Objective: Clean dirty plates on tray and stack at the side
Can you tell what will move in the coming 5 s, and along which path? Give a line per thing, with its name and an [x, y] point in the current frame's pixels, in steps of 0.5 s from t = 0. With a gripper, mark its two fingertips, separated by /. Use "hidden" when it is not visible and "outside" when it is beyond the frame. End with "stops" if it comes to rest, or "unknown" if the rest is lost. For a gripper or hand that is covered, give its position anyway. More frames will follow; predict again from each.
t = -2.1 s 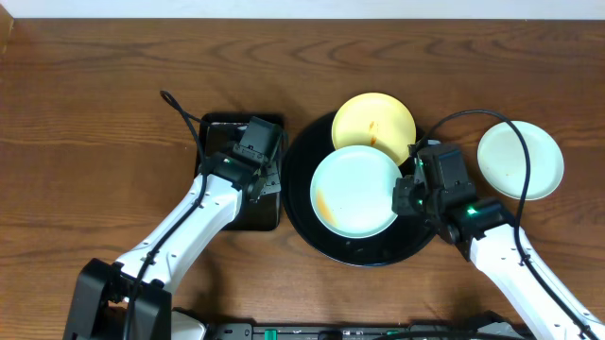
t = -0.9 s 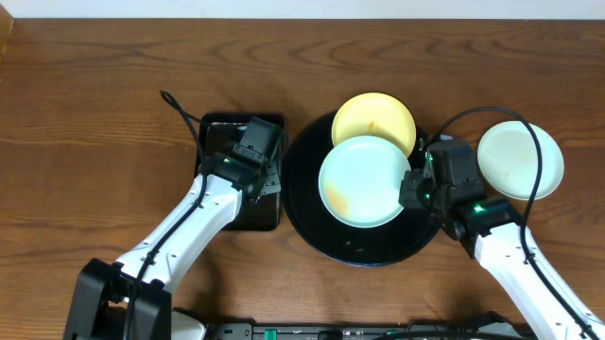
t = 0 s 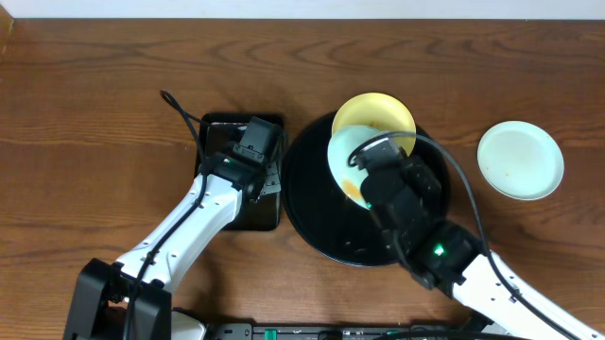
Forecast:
light green plate: [364, 167] [375, 151] [416, 145] [496, 141] [524, 158] stops
yellow plate: [373, 133] [373, 133] [373, 133] [373, 133] [373, 133] [373, 133] [373, 135] [361, 163] [359, 178] [359, 191] [359, 193]
green and orange sponge: hidden hidden hidden hidden hidden hidden hidden hidden hidden [379, 187] [362, 179]
robot's left gripper: [262, 174]/[264, 173] [262, 174]/[264, 174] [262, 174]/[263, 174] [262, 174]/[263, 174] [262, 174]/[263, 174] [262, 174]/[264, 174] [262, 174]/[264, 174] [267, 172]/[268, 171] [337, 163]/[339, 164] [377, 197]/[379, 198] [362, 198]/[363, 198]
robot's right gripper: [401, 150]/[401, 150] [407, 143]/[407, 143] [460, 144]/[460, 144] [555, 161]/[555, 161] [552, 143]/[564, 154] [432, 140]/[451, 142] [405, 147]/[419, 149] [396, 161]/[396, 161] [404, 185]/[404, 185] [399, 191]/[399, 191] [399, 193]/[399, 193]

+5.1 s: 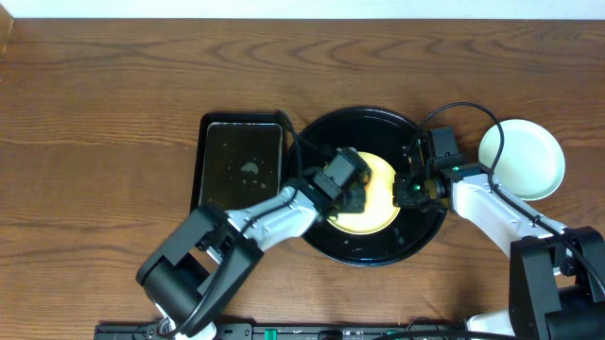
yellow plate: [359, 193] [360, 193] [365, 180] [376, 162] [384, 163] [391, 154] [414, 145] [511, 138] [521, 154] [521, 158] [522, 159]
green and orange sponge: [359, 178] [327, 177] [284, 152] [263, 142] [261, 141] [261, 141] hidden hidden hidden hidden [237, 165]
robot's left gripper: [356, 192]/[358, 193] [323, 190]/[325, 190] [285, 165]/[287, 165] [261, 165]/[263, 165] [260, 166]/[262, 165] [260, 166]/[262, 165] [260, 166]/[262, 165] [255, 156]/[257, 156] [233, 160]/[262, 162] [221, 157]/[257, 156] [212, 217]/[248, 210]
robot's right gripper: [399, 194]/[399, 194] [400, 194]/[400, 194] [403, 174]/[403, 174] [421, 149]/[421, 149] [415, 141]/[415, 141] [416, 137]/[416, 137] [458, 134]/[458, 134] [564, 157]/[564, 157] [567, 148]/[588, 166] [460, 148]/[503, 160] [442, 201]/[487, 212]

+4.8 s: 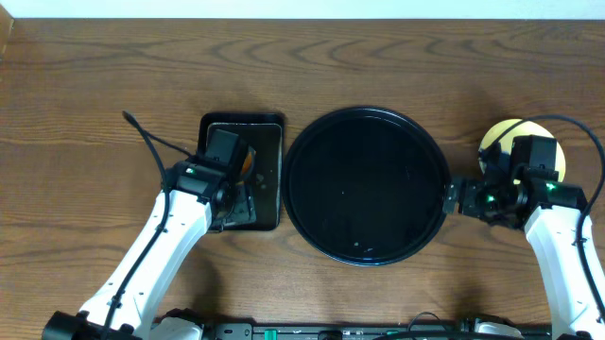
robot's left gripper: [214, 209]/[250, 204] [204, 213]/[241, 207] [194, 221]/[233, 217] [194, 224]/[233, 219] [195, 225]/[233, 220] [195, 225]/[233, 220] [195, 225]/[233, 220] [195, 226]/[233, 221] [169, 213]/[211, 210] [168, 195]/[209, 193] [178, 194]/[219, 198]
robot's right gripper: [438, 194]/[481, 205] [453, 190]/[505, 193] [452, 215]/[504, 217] [448, 232]/[500, 235] [435, 191]/[492, 178] [428, 199]/[481, 188] stops

